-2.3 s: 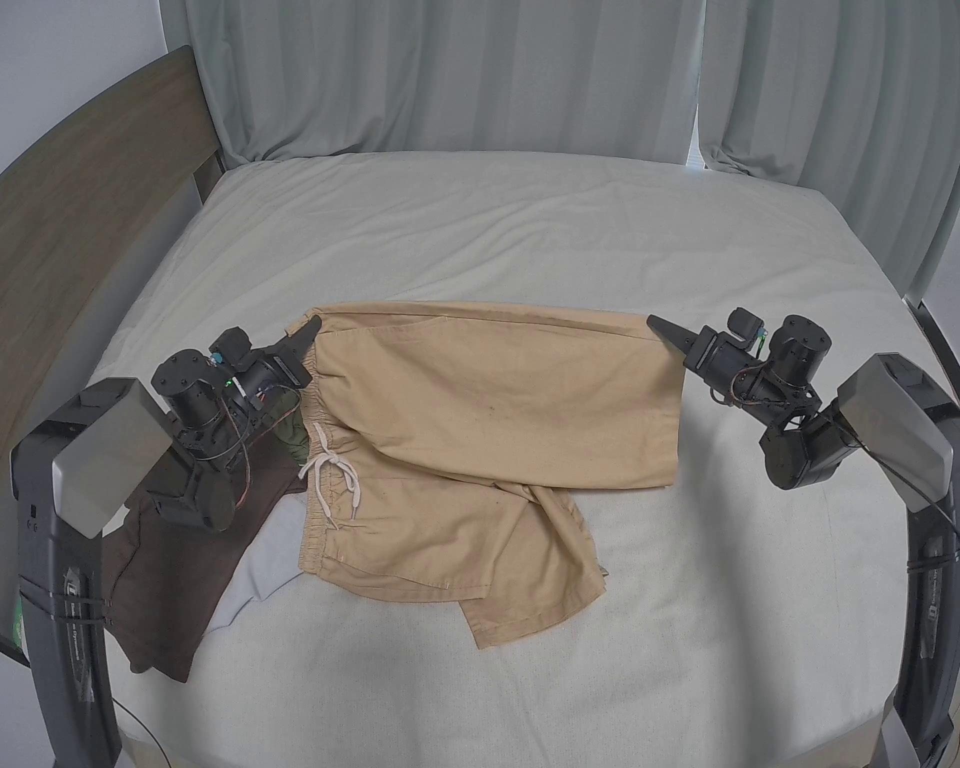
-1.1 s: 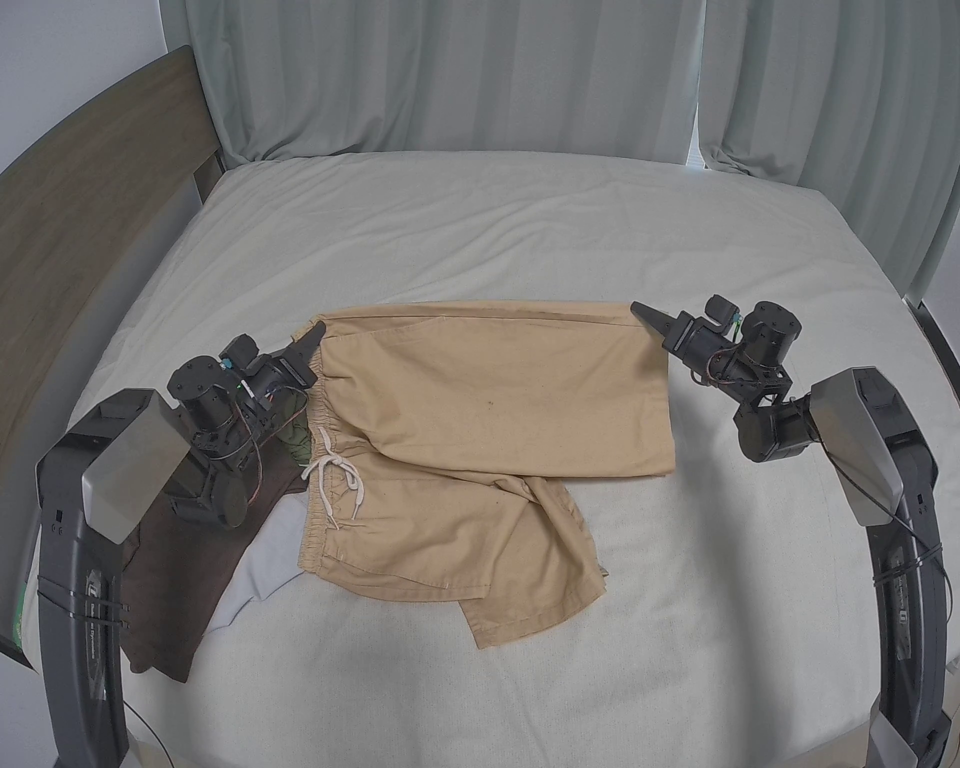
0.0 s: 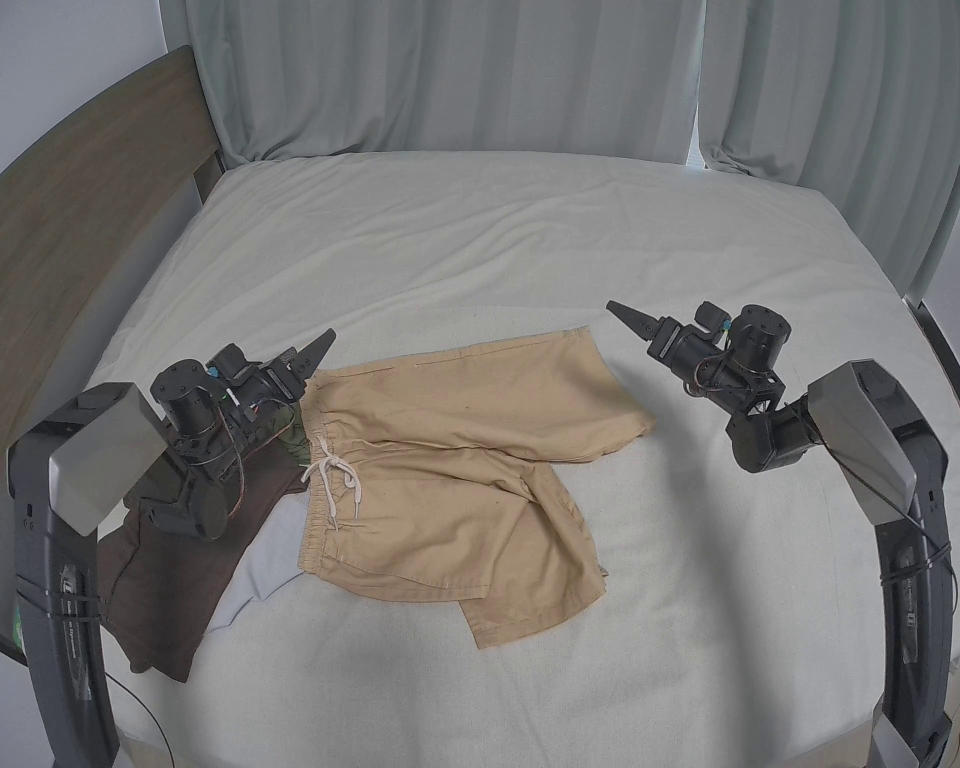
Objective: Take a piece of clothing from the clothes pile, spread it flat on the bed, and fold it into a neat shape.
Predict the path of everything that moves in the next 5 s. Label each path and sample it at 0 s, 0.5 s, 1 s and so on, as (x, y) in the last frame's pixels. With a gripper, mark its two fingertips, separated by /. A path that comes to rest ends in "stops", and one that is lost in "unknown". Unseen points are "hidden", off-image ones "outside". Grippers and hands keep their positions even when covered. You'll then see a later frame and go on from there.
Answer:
robot's left gripper: (292, 349)/(329, 333) (274, 390)/(307, 378) (260, 432)/(294, 443) (262, 455)/(298, 478) (266, 467)/(303, 488) (266, 468)/(302, 489) (268, 473)/(305, 494) stops
robot's right gripper: (613, 301)/(642, 320) (601, 368)/(638, 379) (618, 430)/(654, 422) (631, 497)/(663, 481) (619, 535)/(653, 524) (607, 555)/(641, 550) (590, 579)/(625, 574) (557, 595)/(592, 594) (540, 591)/(574, 595) (566, 537)/(600, 547) (570, 525)/(603, 539)

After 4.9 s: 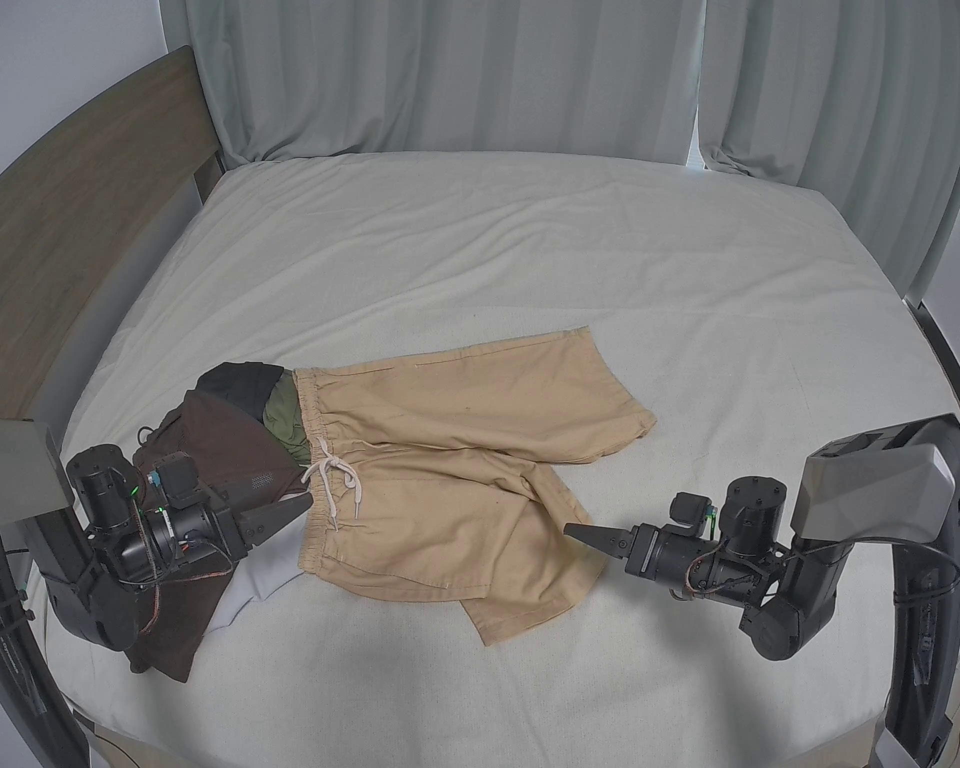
robot's right gripper: (569, 523)/(604, 535) (566, 537)/(598, 560) (571, 533)/(602, 561) (583, 524)/(609, 551) (610, 521)/(611, 523) (630, 484)/(631, 486) (642, 463)/(643, 464) (645, 453)/(646, 454) (642, 418)/(665, 449) (627, 441)/(660, 463) (598, 529)/(642, 537)

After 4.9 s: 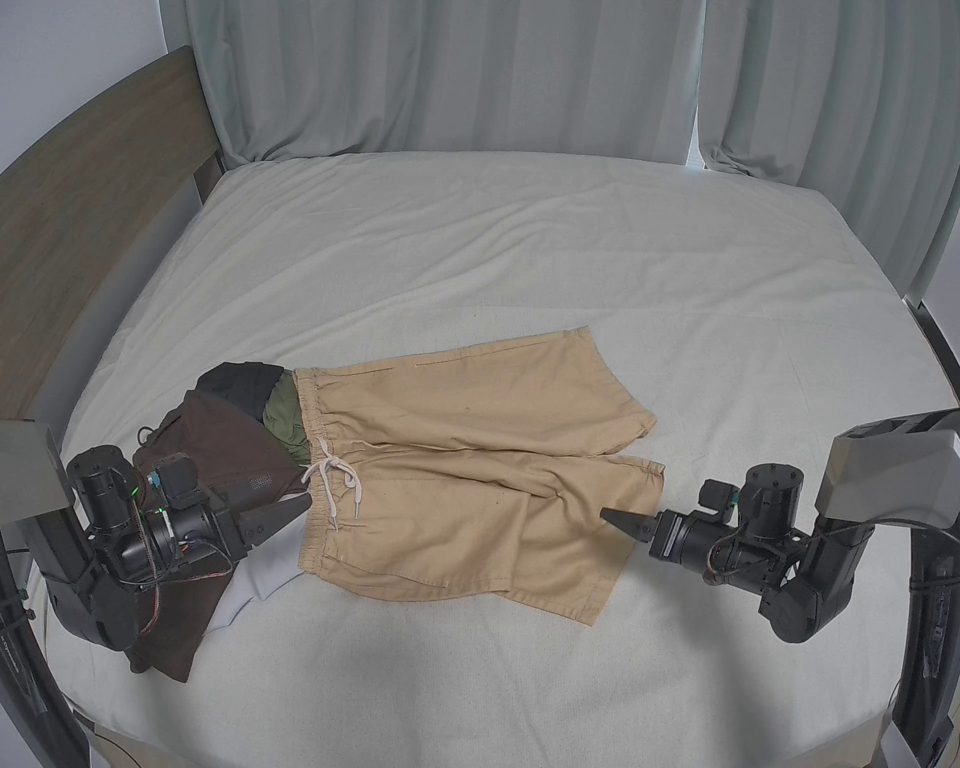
robot's left gripper: (269, 476)/(306, 498) (269, 475)/(306, 497) (269, 476)/(306, 497) (269, 476)/(306, 497) (271, 482)/(307, 503) (274, 497)/(310, 515) (272, 523)/(307, 536) (278, 538)/(313, 547) (289, 549)/(326, 557) (304, 555)/(343, 557) (317, 555)/(330, 555)
robot's right gripper: (606, 506)/(647, 517) (591, 566)/(635, 570) (566, 590)/(609, 598) (566, 604)/(581, 607) (583, 612)/(585, 612) (633, 609)/(636, 609) (649, 611)/(652, 612) stops

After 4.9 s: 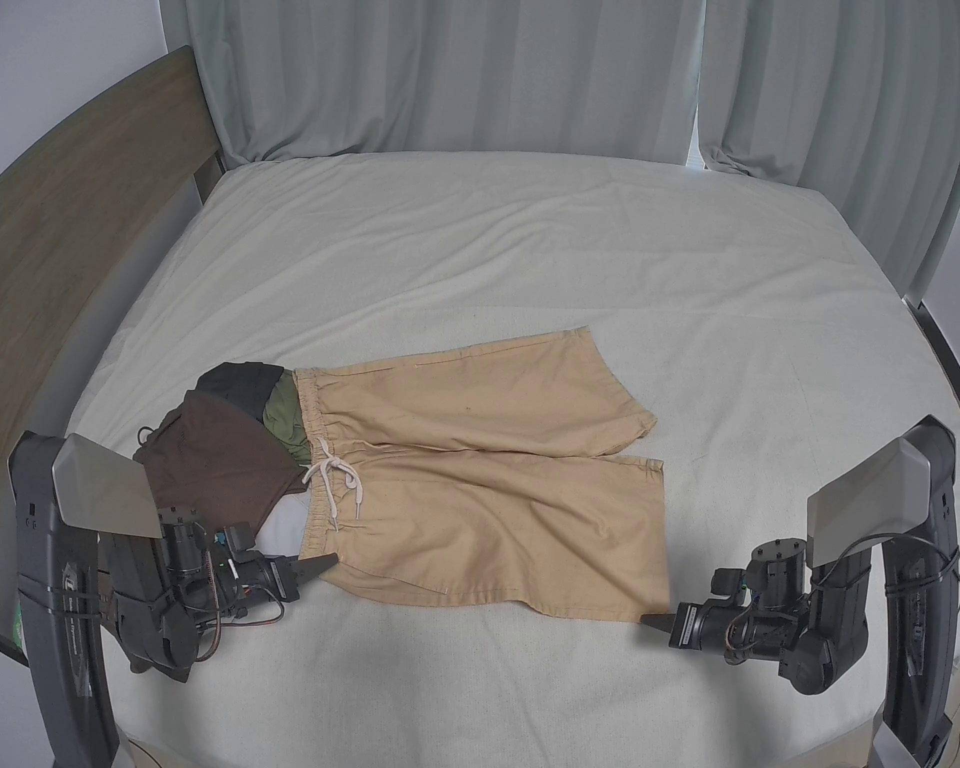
tan drawstring shorts: (485, 475) (485, 478) (482, 498) (482, 500) (482, 503) (482, 503) (482, 503) (482, 503) (482, 510) (482, 517) (482, 525)
robot's left gripper: (312, 555)/(336, 556) (317, 557)/(321, 557) (298, 591)/(302, 592) (289, 594)/(307, 597) (282, 592)/(321, 599) (302, 599)/(305, 599) (302, 599)/(305, 600) (302, 600)/(305, 600) (303, 602)/(306, 602) (296, 628)/(299, 628) (291, 646)/(294, 647)
robot's right gripper: (645, 615)/(647, 616) (658, 613)/(660, 614) (669, 629)/(671, 629) (661, 634)/(681, 633) (649, 624)/(692, 624) (648, 619)/(691, 619) (643, 622)/(685, 621) (646, 627)/(673, 626) (658, 632)/(660, 631) (664, 645)/(666, 645) (672, 656)/(675, 655)

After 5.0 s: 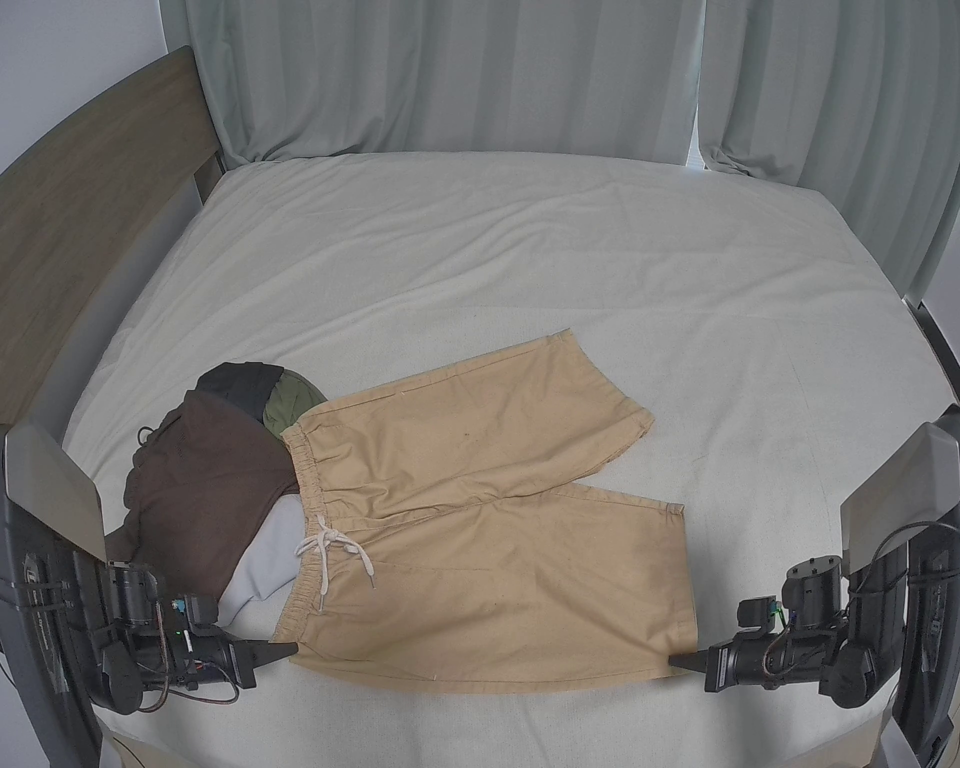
tan drawstring shorts: (482, 525) (480, 523) (480, 516) (478, 505) (478, 501) (477, 487) (479, 469) (479, 456) (478, 448) (478, 442) (476, 437)
robot's left gripper: (291, 646)/(294, 647) (286, 632)/(289, 633) (293, 592)/(296, 593) (302, 561)/(304, 562) (300, 552)/(302, 553) (297, 536)/(300, 536) (296, 511)/(299, 511) (296, 493)/(299, 492) (292, 477)/(295, 475) (289, 471)/(292, 469) (281, 463)/(284, 461)
robot's right gripper: (672, 656)/(675, 655) (672, 650)/(674, 650) (666, 609)/(668, 608) (665, 573)/(667, 573) (660, 564)/(663, 564) (663, 527)/(665, 527) (661, 462)/(662, 463) (660, 397)/(662, 398) (648, 349)/(650, 350) (629, 327)/(631, 328) (614, 313)/(616, 315)

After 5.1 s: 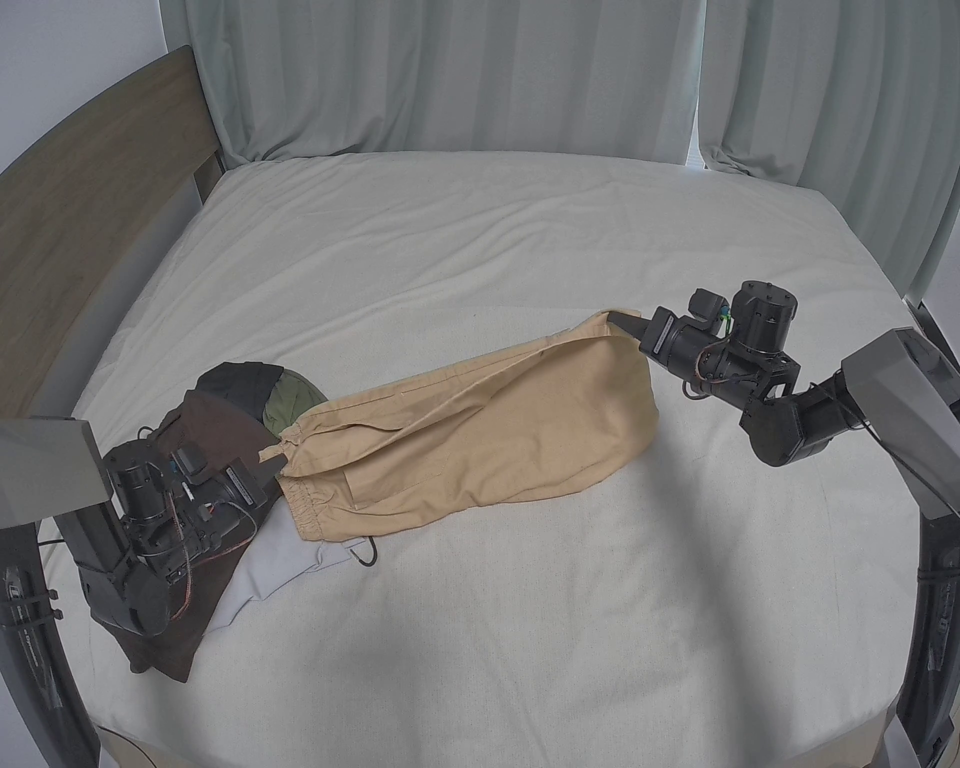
robot's left gripper: (279, 459)/(282, 457) (282, 456)/(285, 454) (286, 459)/(289, 457) (255, 455)/(285, 425) (249, 448)/(279, 418) (246, 442)/(278, 411) (250, 440)/(284, 412) (253, 449)/(293, 430) (256, 456)/(302, 447) (245, 450)/(295, 448) (244, 448)/(294, 446)
robot's right gripper: (613, 313)/(615, 315) (606, 320)/(608, 321) (598, 329)/(600, 330) (575, 316)/(610, 336) (575, 328)/(612, 346) (595, 382)/(631, 399) (612, 413)/(644, 430) (607, 468)/(638, 482) (597, 473)/(628, 487) (581, 480)/(613, 492) (557, 474)/(593, 491)

